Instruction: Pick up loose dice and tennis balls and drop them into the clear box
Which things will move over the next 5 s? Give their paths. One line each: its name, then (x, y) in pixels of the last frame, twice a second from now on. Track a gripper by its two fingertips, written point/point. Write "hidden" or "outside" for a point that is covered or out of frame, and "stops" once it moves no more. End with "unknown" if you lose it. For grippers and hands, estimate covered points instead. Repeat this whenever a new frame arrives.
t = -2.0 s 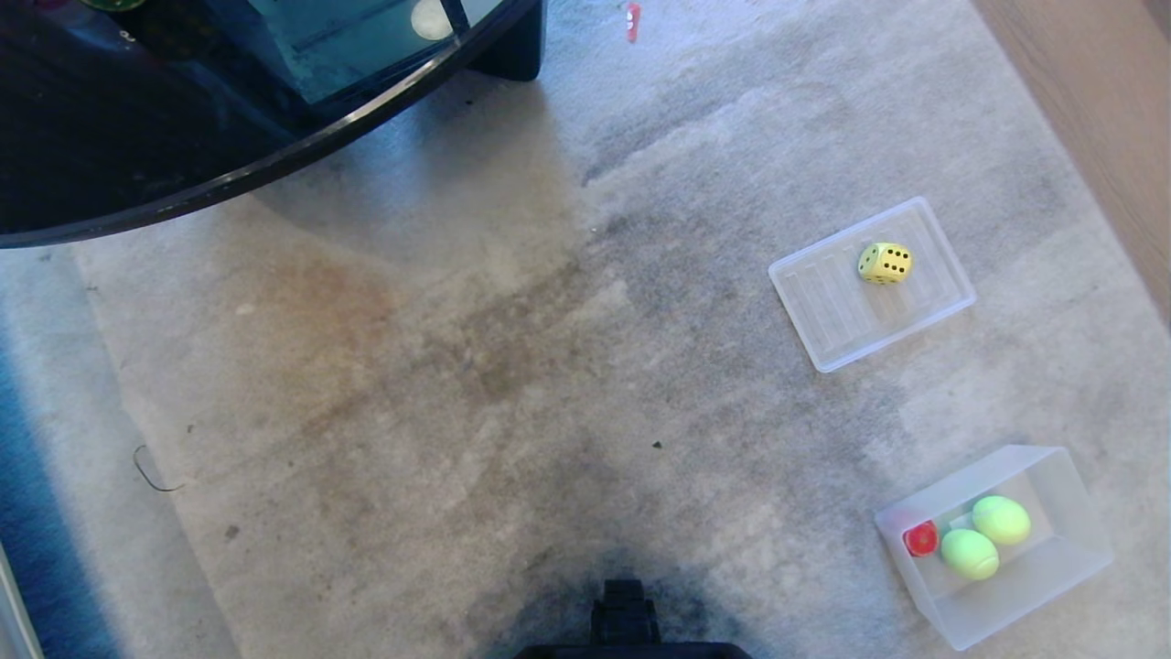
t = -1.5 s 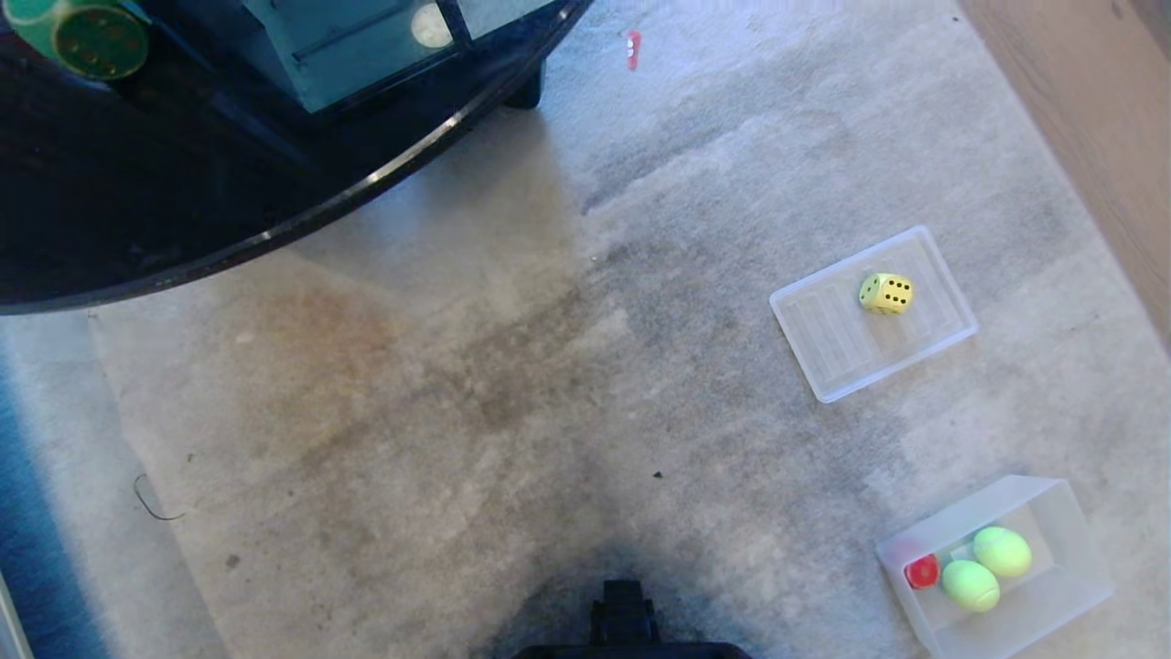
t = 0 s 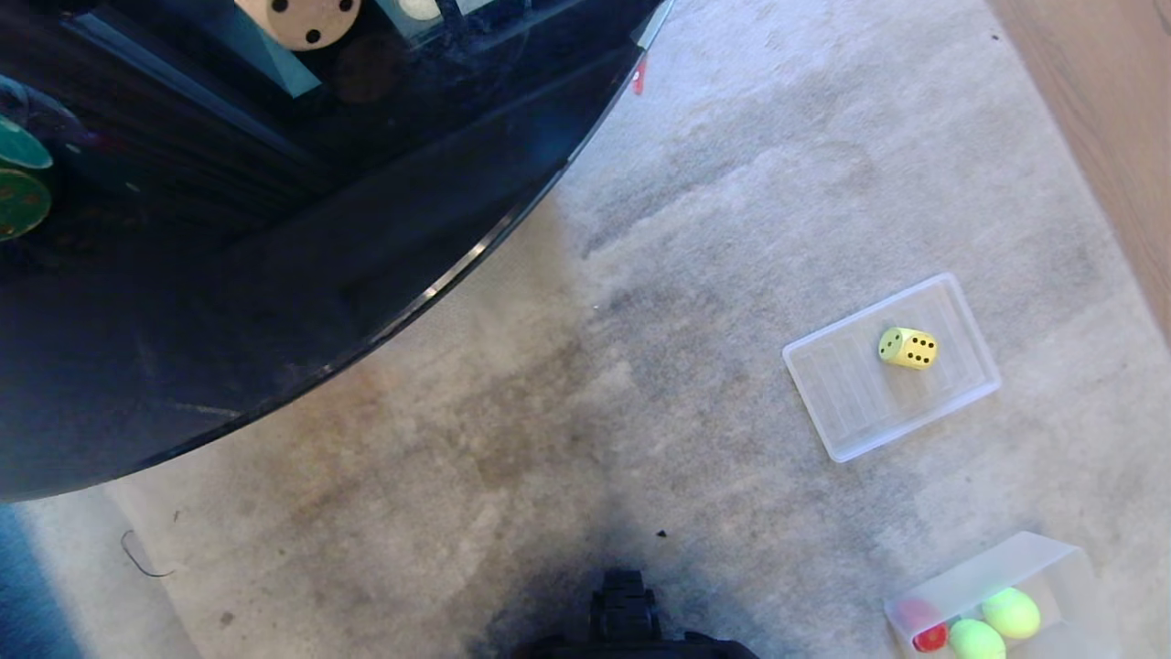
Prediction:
yellow die: (908, 348) (921, 337) (923, 337) (924, 337) (924, 337) (924, 337) (924, 337) (930, 341) (952, 353) (1075, 453) hidden
robot's right gripper: outside outside outside (1075, 419)/(1077, 419) (969, 346)/(990, 355) (928, 329)/(980, 359) (903, 323)/(961, 362) (910, 326)/(944, 348) (934, 352)/(974, 371) (1028, 433)/(1086, 448) outside

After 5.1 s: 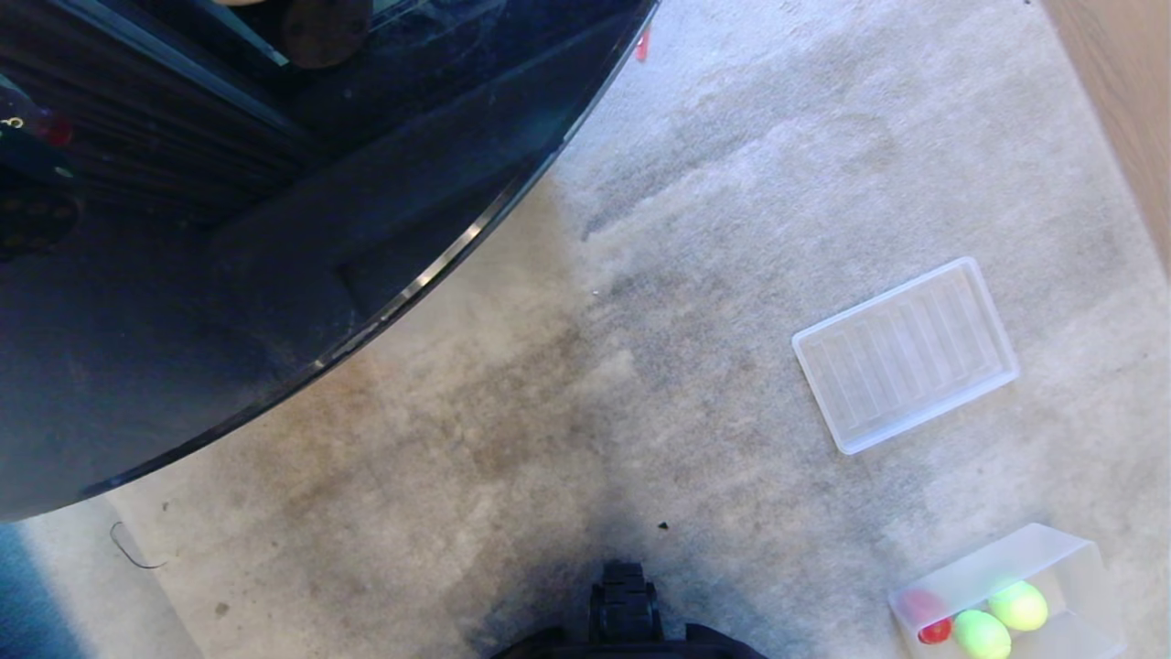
tennis ball: (1017, 606) (1017, 606) (1017, 606) (1017, 605) (1019, 570) (1024, 502) (1027, 455) (1028, 430) (981, 379) (972, 368) (972, 368)
tennis ball: (981, 635) (981, 635) (981, 635) (981, 635) (984, 601) (988, 535) (990, 490) (992, 465) (948, 420) (939, 412) (939, 412)

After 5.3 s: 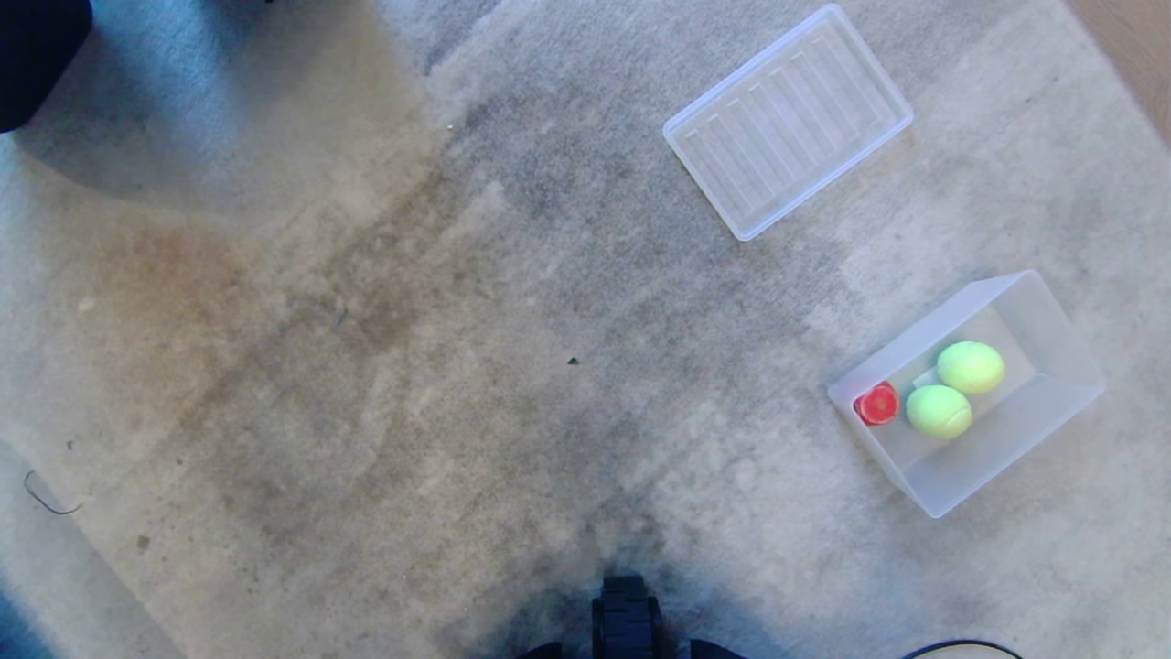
yellow die: hidden (1156, 510) (1078, 385) (1050, 368) (1014, 389) (1002, 394) stops
robot's right gripper: outside (1129, 496)/outside (1039, 359)/(1088, 383) (1039, 360)/(1096, 393) (1052, 361)/(1135, 409) outside outside outside outside stops

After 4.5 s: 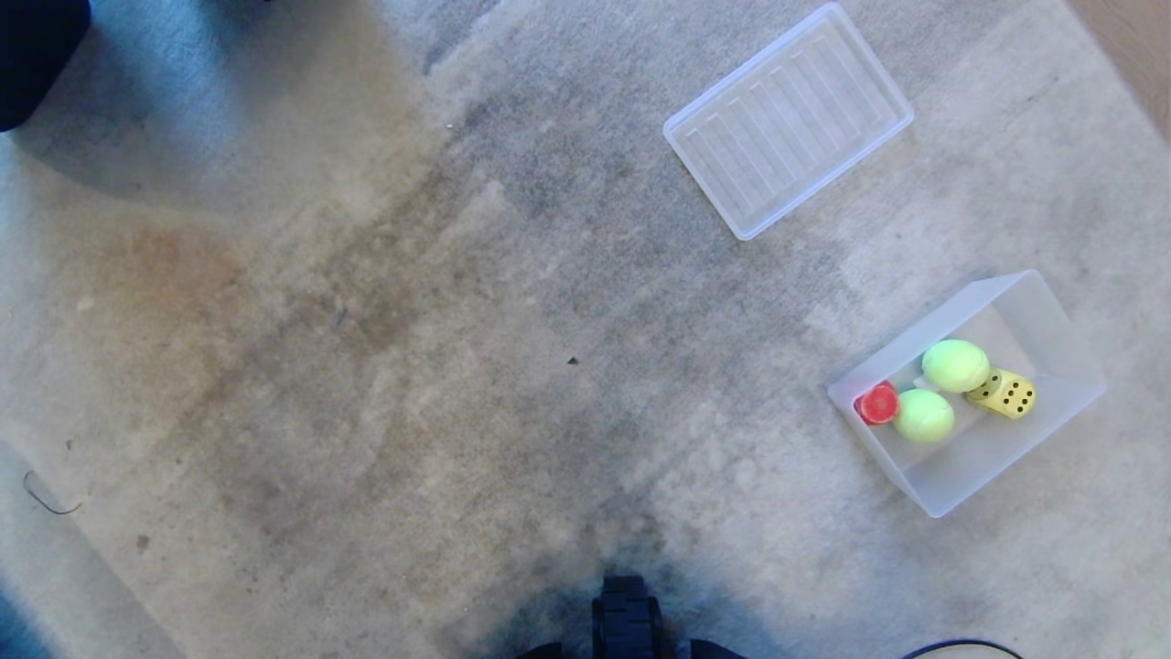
yellow die: (1003, 392) (995, 395) (966, 412) (945, 430) (923, 448) (907, 467) (894, 489) (885, 511) (880, 534) (875, 559) (872, 583)
tennis ball: (955, 366) (950, 369) (920, 386) (900, 405) (879, 424) (865, 445) (852, 467) (843, 489) (837, 513) (833, 537) (830, 564)
tennis ball: (924, 416) (917, 418) (895, 432) (878, 449) (860, 466) (849, 484) (839, 505) (832, 527) (825, 549) (823, 574) (821, 599)

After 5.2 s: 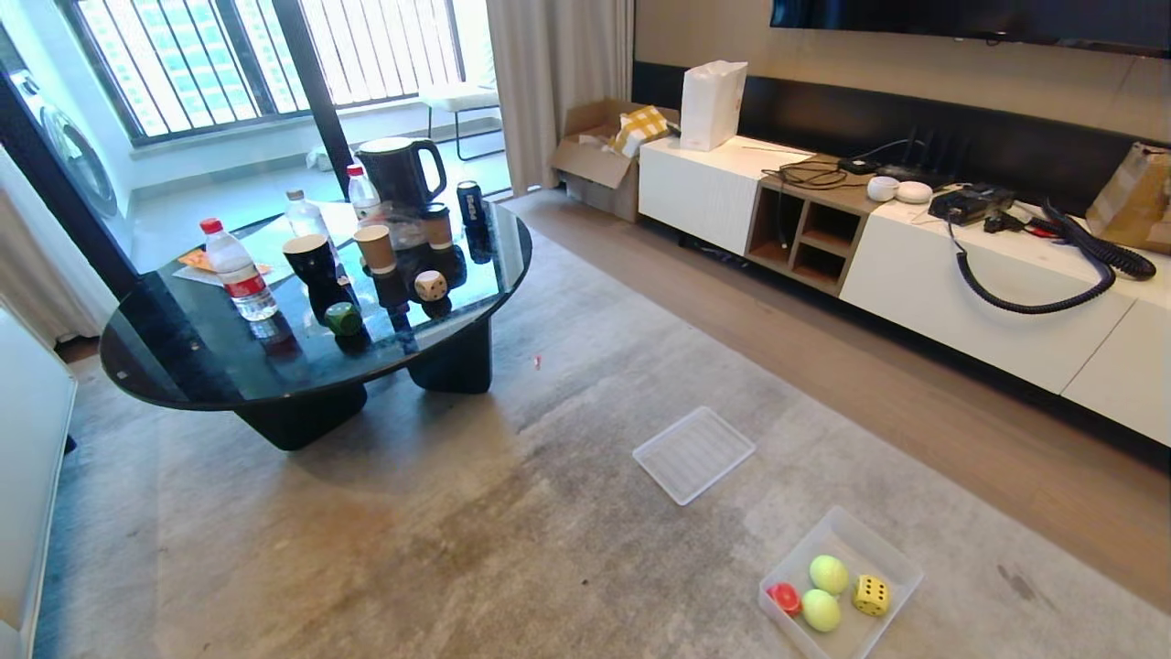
yellow die: (871, 593) (874, 608) (917, 635) hidden hidden hidden hidden hidden hidden hidden hidden
tennis ball: (829, 575) (830, 587) (873, 610) hidden hidden hidden hidden hidden hidden hidden hidden
tennis ball: (820, 610) (822, 624) (864, 644) hidden hidden hidden hidden hidden hidden hidden hidden

